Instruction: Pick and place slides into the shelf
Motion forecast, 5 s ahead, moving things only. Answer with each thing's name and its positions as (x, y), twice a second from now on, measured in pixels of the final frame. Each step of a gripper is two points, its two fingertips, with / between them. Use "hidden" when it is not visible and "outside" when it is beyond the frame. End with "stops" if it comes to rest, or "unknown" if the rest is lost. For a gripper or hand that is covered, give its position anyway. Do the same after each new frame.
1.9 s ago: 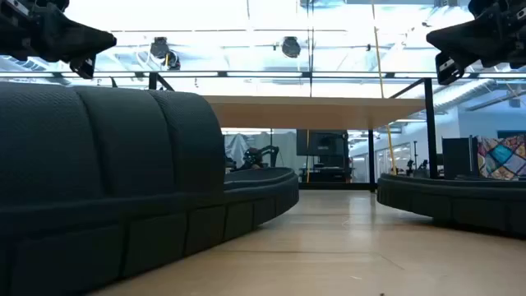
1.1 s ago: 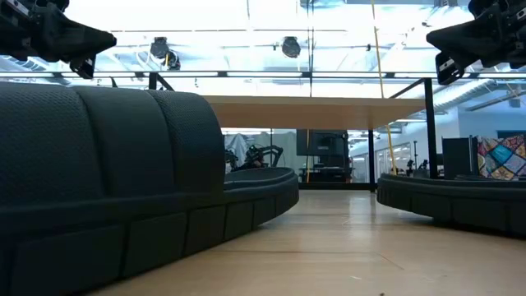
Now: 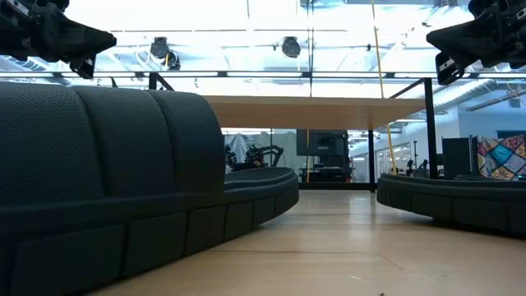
robot's right gripper: (432, 42)/(432, 42) (432, 42)/(432, 42) (432, 42)/(432, 42) (432, 42)/(432, 42) (432, 42)/(432, 42) (432, 40)/(432, 40) (463, 25)/(450, 36) (470, 24)/(457, 42) (508, 76)/(494, 90) outside outside

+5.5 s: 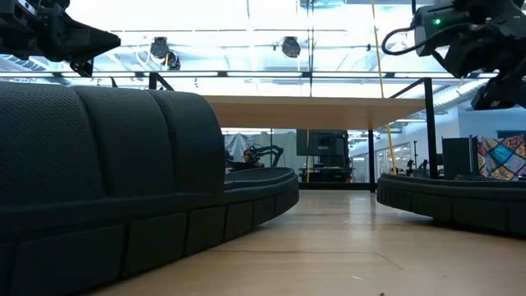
black slide sandal: (516, 183) (516, 183) (516, 183) (516, 177) (514, 148) (511, 120) (501, 74) (450, 12) (383, 31) (353, 58) (353, 69)
robot's right gripper: outside outside outside outside outside outside outside outside (362, 29)/(362, 29) (358, 47)/(358, 48) (357, 73)/(357, 74)

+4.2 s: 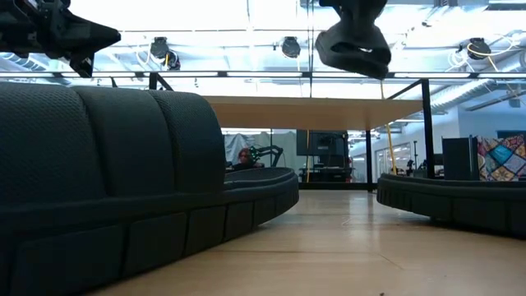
black slide sandal: (353, 51) (353, 62) (353, 73) (353, 85) (351, 86) (350, 87) stops
robot's left gripper: (119, 36)/(118, 33) (119, 37)/(118, 35) (119, 42)/(117, 40) (119, 48)/(117, 46) (118, 49)/(117, 47) (118, 49)/(117, 47) (119, 47)/(117, 45) (119, 45)/(117, 42) (123, 60)/(122, 58) (145, 84)/(145, 81) (158, 93)/(159, 91)
robot's right gripper: (360, 43)/(360, 43) (358, 64)/(358, 65) (357, 81)/(356, 82) (349, 89)/(344, 101) (346, 88)/(340, 101) (345, 80)/(339, 85) (362, 64)/(363, 64) (389, 79)/(389, 79) (408, 94)/(408, 94) (405, 105)/(405, 105) (414, 109)/(414, 109)

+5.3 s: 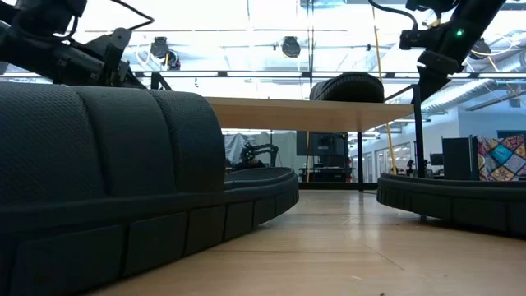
robot's left gripper: (160, 103)/(162, 101) (167, 103)/(168, 100) (175, 102)/(176, 100) (181, 109)/(182, 107) (178, 103)/(179, 102) (152, 107)/(154, 106) (145, 88)/(145, 88) (157, 32)/(156, 32) (143, 16)/(143, 16) (134, 30)/(134, 30) (59, 31)/(59, 31)
robot's right gripper: (416, 110)/(416, 110) (411, 119)/(411, 119) (410, 111)/(410, 111) (420, 110)/(420, 110) (422, 101)/(422, 101) (430, 81)/(430, 81) (451, 5)/(451, 5) (440, 20)/(440, 20) outside (489, 1)/(489, 1) outside

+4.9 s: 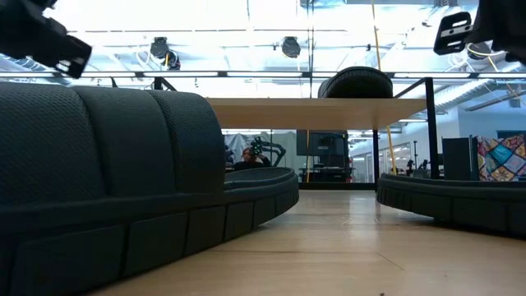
black slide sandal: hidden hidden hidden hidden hidden hidden hidden hidden (58, 91) (130, 36) (204, 42)
robot's left gripper: (76, 47)/(76, 47) (20, 23)/(20, 23) (42, 52)/(42, 52) (44, 85)/(44, 85) (39, 124)/(25, 116) (37, 129)/outside (5, 171)/outside outside (27, 77)/(26, 77) (138, 2)/(138, 2) (224, 9)/(224, 9)
robot's right gripper: outside outside outside (477, 7)/(477, 7) (478, 7)/(478, 7) (487, 7)/(487, 7) (485, 1)/(485, 1) (484, 2)/(484, 2) (484, 2)/(484, 2) outside outside

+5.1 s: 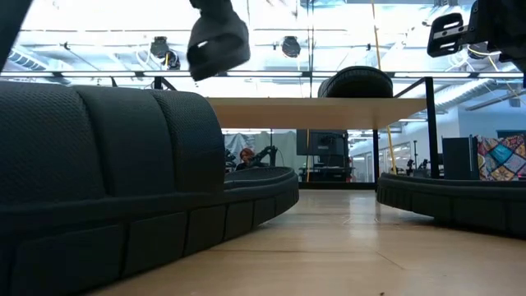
black slide sandal: (219, 47) (244, 57) (245, 71) (244, 80) (242, 85) stops
robot's left gripper: (225, 24)/(225, 24) (250, 35)/(250, 35) (259, 58)/(259, 58) (260, 76)/(257, 70) (262, 85)/(256, 74) (262, 85)/(255, 77) (266, 77)/(254, 77) (246, 44)/(241, 41) (223, 70)/(223, 70) (218, 75)/(218, 75) (210, 70)/(210, 70)

